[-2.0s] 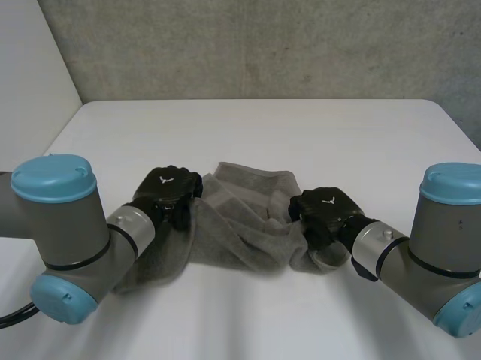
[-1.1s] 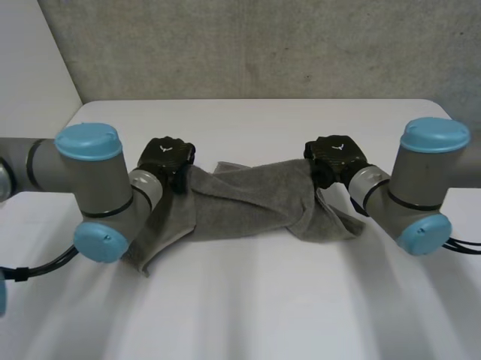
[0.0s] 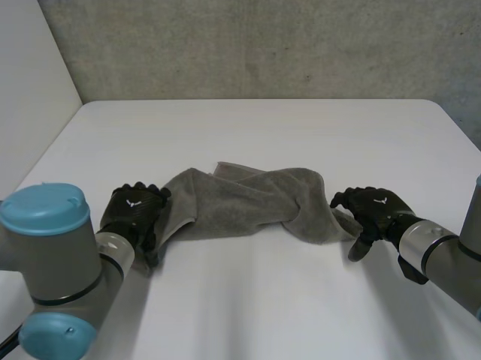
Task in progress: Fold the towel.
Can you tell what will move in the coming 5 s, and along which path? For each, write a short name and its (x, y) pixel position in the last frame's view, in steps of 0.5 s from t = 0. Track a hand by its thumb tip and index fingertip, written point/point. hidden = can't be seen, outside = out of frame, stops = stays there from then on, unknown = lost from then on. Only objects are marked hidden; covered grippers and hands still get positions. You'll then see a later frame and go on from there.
gray towel: (234, 209) (234, 209) (222, 189) (232, 138) (242, 87) (247, 99) (248, 189) (260, 210) (262, 198) (258, 63) (251, 152)
left hand: (154, 263)/(168, 195) (153, 250)/(163, 210) (118, 174)/(123, 142) (124, 147)/(124, 112) (130, 119)/(125, 81) (134, 147)/(135, 111) (128, 234)/(145, 205) (107, 224)/(120, 197) (108, 175)/(119, 153) (106, 35)/(114, 24) (109, 166)/(120, 143)
right hand: (353, 257)/(333, 205) (349, 250)/(340, 220) (359, 143)/(352, 128) (365, 109)/(357, 93) (371, 75)/(363, 58) (376, 108)/(366, 94) (392, 210)/(376, 200) (442, 186)/(429, 174) (446, 187)/(434, 175) outside (416, 207)/(401, 195)

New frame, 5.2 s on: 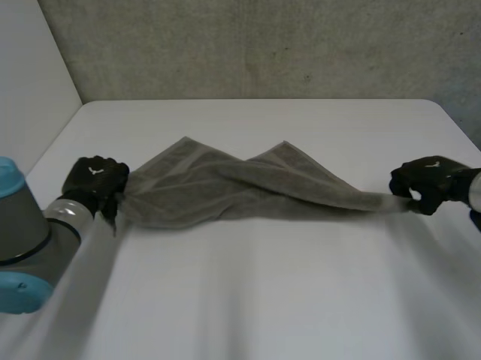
gray towel: (248, 188) (263, 224) (260, 232) (253, 236) (252, 237) (252, 237) (252, 237) (252, 236) (252, 198) (253, 76) (259, 176)
left hand: (110, 218)/(123, 191) (97, 229)/(114, 198) (101, 247)/(119, 218) (94, 202)/(116, 129) (134, 195)/(158, 129) (185, 197)/(210, 150) (214, 208)/(240, 176) (224, 215)/(250, 193) (222, 191)/(242, 169) outside (144, 182)/(156, 164)
right hand: (416, 207)/(401, 195) (460, 229)/(448, 217) (458, 245)/(443, 233) (448, 230)/(433, 218) (436, 233)/(422, 224) (424, 240)/(411, 235) (419, 243)/(407, 240) (419, 243)/(406, 238) (418, 238)/(404, 232) outside (353, 191)/(336, 181)

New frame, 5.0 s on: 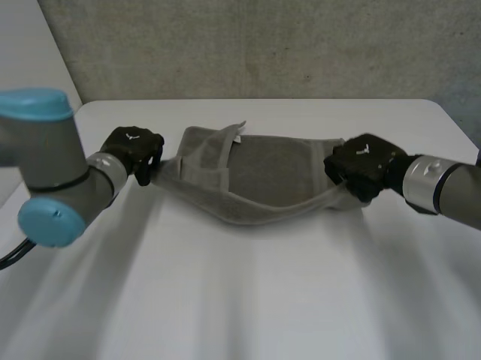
gray towel: (259, 176) (258, 189) (256, 201) (256, 209) (241, 209) (228, 204) (224, 202) (222, 201) (222, 170) (225, 109) (232, 67)
left hand: (144, 182)/(156, 164) (172, 211)/(191, 187) (200, 239)/(226, 210) (217, 252)/(243, 221) (129, 215)/(137, 188) (91, 230)/(90, 193) (91, 250)/(106, 202) (95, 254)/(119, 208) (67, 186)/(84, 152) (37, 87)/(48, 52) (68, 56)/(74, 23)
right hand: (353, 191)/(336, 181) (356, 211)/(339, 201) (358, 230)/(341, 221) (359, 241)/(343, 233) (361, 243)/(346, 236) (361, 244)/(346, 237) (361, 240)/(346, 233) (361, 236)/(346, 228) (397, 176)/(382, 167) (445, 74)/(429, 62) (434, 34)/(421, 23)

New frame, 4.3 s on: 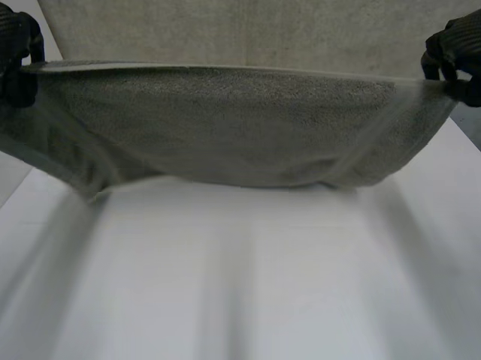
gray towel: (222, 126) (230, 84) (237, 41) (248, 166) (263, 206) (260, 206) (258, 205) (256, 205) (255, 205) stops
left hand: (25, 100)/(38, 63) (56, 69)/(64, 35) (86, 38)/(90, 6) (104, 201)/(125, 169) (95, 218)/(123, 177) (119, 200)/(147, 156) (143, 183)/(171, 135) (140, 186)/(167, 137) (129, 193)/(156, 145) (116, 184)/(144, 137) (108, 172)/(135, 126)
right hand: (449, 90)/(433, 78) (438, 50)/(424, 39) (427, 11)/(416, 0) (406, 193)/(389, 182) (452, 183)/(435, 175) (421, 180)/(399, 152) (389, 178)/(363, 130) (379, 199)/(348, 146) (375, 226)/(339, 172) (373, 239)/(335, 184) (371, 241)/(334, 186)

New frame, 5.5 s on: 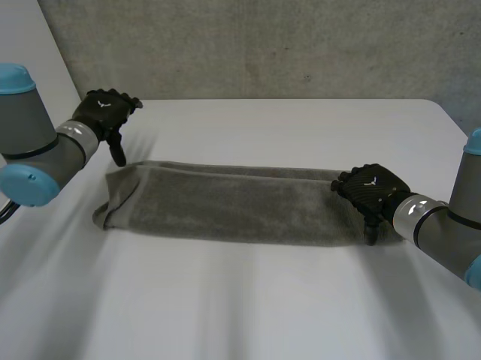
gray towel: (252, 205) (251, 205) (250, 205) (251, 204) (256, 203) (272, 207) (284, 211) (274, 212) stops
left hand: (122, 164)/(141, 106) (118, 207)/(145, 153) (101, 204)/(120, 148) (117, 204)/(141, 146) (135, 214)/(159, 154) (141, 203)/(164, 138) (147, 192)/(171, 122) (191, 210)/(223, 139) (234, 227)/(269, 157) (226, 218)/(245, 155) (207, 220)/(222, 160)
right hand: (371, 242)/(334, 187) (373, 244)/(336, 189) (377, 244)/(340, 190) (394, 237)/(361, 193) (396, 226)/(379, 204) (342, 190)/(321, 167) (267, 177)/(240, 151) (256, 244)/(222, 209) (338, 247)/(295, 195) (348, 248)/(314, 206) (346, 254)/(319, 226)

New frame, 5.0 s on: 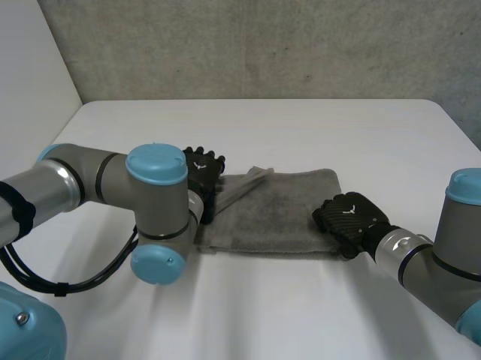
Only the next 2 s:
gray towel: (274, 212) (274, 212) (273, 209) (268, 210) (242, 213)
left hand: (207, 220)/(222, 160) (226, 219)/(244, 158) (209, 214)/(217, 153) (203, 204)/(210, 138) (158, 188)/(155, 119)
right hand: (346, 254)/(319, 226) (353, 252)/(331, 224) (356, 247)/(335, 220) (359, 221)/(335, 195) (230, 240)/(202, 218)

